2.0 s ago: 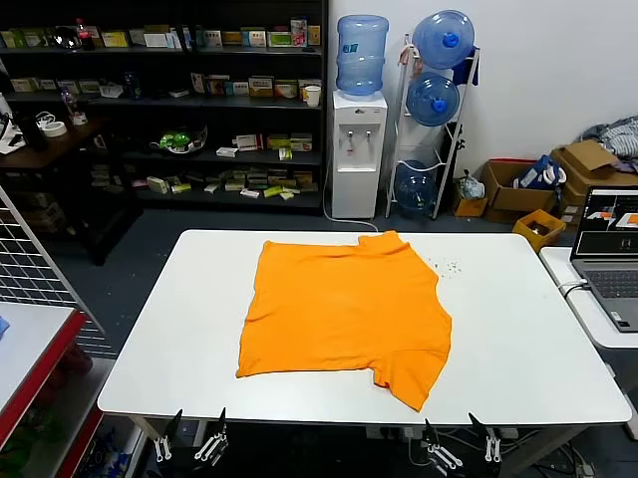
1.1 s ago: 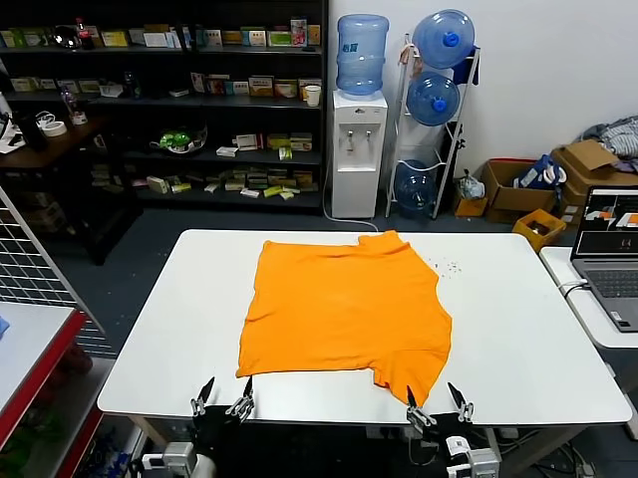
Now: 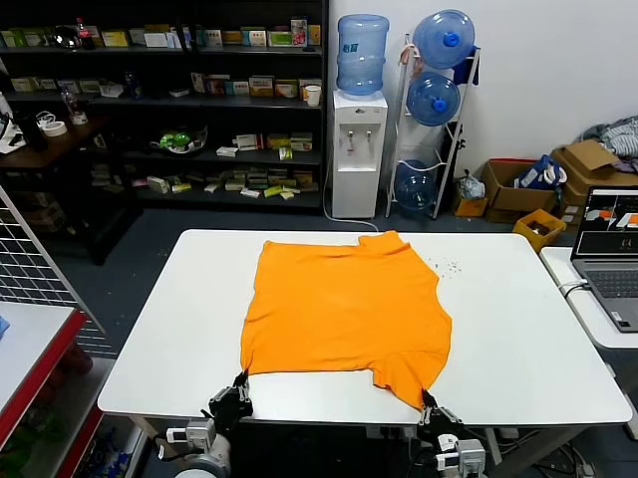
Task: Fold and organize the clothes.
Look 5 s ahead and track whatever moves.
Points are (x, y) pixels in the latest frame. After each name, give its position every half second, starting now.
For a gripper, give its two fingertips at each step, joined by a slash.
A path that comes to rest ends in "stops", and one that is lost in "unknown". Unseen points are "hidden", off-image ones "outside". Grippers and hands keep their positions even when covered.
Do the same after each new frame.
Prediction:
orange T-shirt: (349, 312) (348, 330) (352, 341) (348, 319) (351, 321) stops
left gripper: (245, 370)/(248, 370) (234, 382)/(237, 382) (235, 384)/(238, 384) (241, 349)/(245, 349) (235, 334)/(248, 334) (221, 351)/(251, 349) (216, 361)/(251, 358) (230, 360)/(253, 358) (242, 360)/(245, 360) (241, 360)/(248, 360) (241, 363)/(261, 362)
right gripper: (422, 389)/(425, 389) (440, 406)/(443, 406) (461, 402)/(464, 402) (452, 337)/(456, 337) (430, 308)/(447, 307) (435, 334)/(468, 332) (445, 363)/(480, 363) (449, 365)/(465, 366) (463, 368)/(466, 368) stops

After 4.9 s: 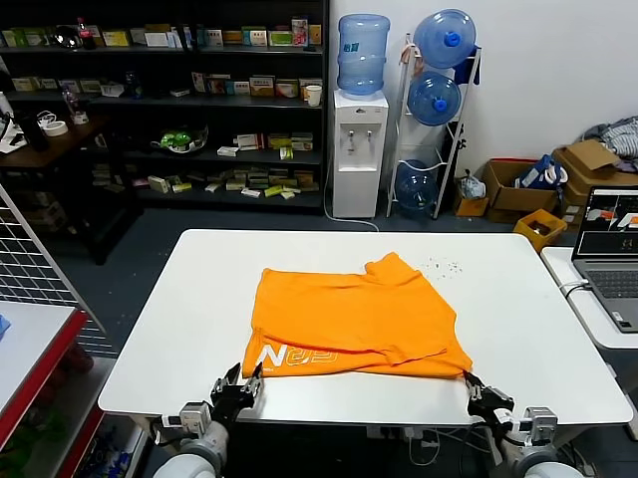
orange T-shirt: (355, 323) (357, 325) (356, 334) (357, 345) (358, 348) (358, 348) (358, 348) (357, 347) (355, 342) (356, 347) (361, 360)
left gripper: (239, 362)/(262, 361) (249, 364)/(254, 364) (237, 369)/(240, 370) (222, 370)/(234, 370) (230, 309)/(258, 307) (251, 283)/(281, 284) (265, 282)/(287, 283) (274, 284)/(279, 285) (264, 280)/(268, 281) (263, 291)/(267, 292) (259, 322)/(269, 323)
right gripper: (463, 370)/(466, 370) (468, 372)/(471, 372) (477, 383)/(480, 383) (482, 384)/(498, 384) (435, 309)/(467, 310) (401, 277)/(427, 280) (394, 280)/(412, 279) (400, 281)/(404, 280) (412, 275)/(415, 275) (432, 295)/(435, 295) (452, 328)/(461, 328)

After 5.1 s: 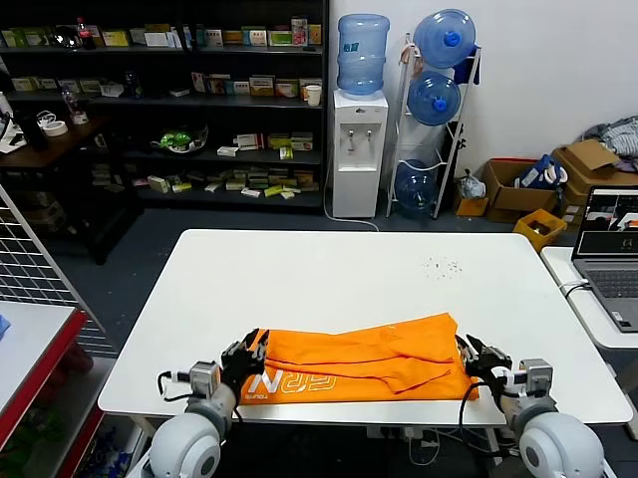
orange T-shirt: (363, 363) (363, 363) (363, 363) (361, 364) (336, 362) (260, 354) (246, 353) (266, 354) (275, 355) stops
left gripper: (258, 329)/(269, 330) (252, 338)/(268, 339) (245, 348)/(267, 348) (253, 358)/(262, 358) (233, 345)/(237, 344) (161, 322)/(165, 323) (178, 322)/(182, 323) (255, 327)/(260, 327) (280, 329)/(291, 327) (236, 334)/(262, 331) (209, 340)/(243, 335)
right gripper: (456, 335)/(467, 335) (461, 344)/(486, 344) (466, 353)/(505, 354) (466, 355)/(508, 356) (458, 350)/(499, 352) (449, 343)/(489, 345) (446, 344)/(485, 346) (448, 350)/(488, 353) (447, 352)/(487, 355) (441, 352)/(480, 355) (440, 353)/(479, 356)

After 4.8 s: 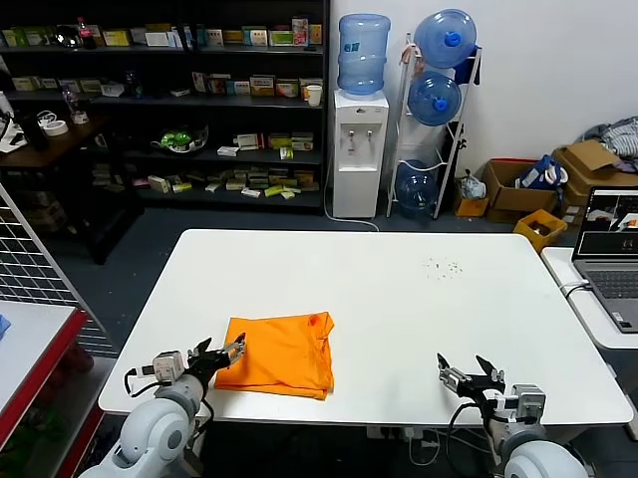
orange T-shirt: (276, 356) (276, 356) (276, 356) (267, 352) (248, 347) (206, 336) (249, 339) (292, 342) (320, 345) (339, 347) (357, 349)
left gripper: (210, 338)/(245, 333) (206, 343)/(239, 338) (219, 346)/(238, 343) (218, 333)/(229, 332) (207, 319)/(211, 318) (178, 301)/(182, 301) (253, 308)/(257, 308) (327, 314)/(331, 315) (336, 322)/(346, 322) (300, 330)/(322, 328) (265, 338)/(297, 335)
right gripper: (438, 353)/(477, 356) (443, 355)/(481, 356) (443, 355)/(481, 356) (442, 353)/(481, 356) (441, 352)/(479, 355) (438, 351)/(476, 354) (447, 355)/(486, 359) (455, 359)/(496, 365) (458, 358)/(499, 363) (458, 354)/(499, 355) (458, 350)/(499, 347)

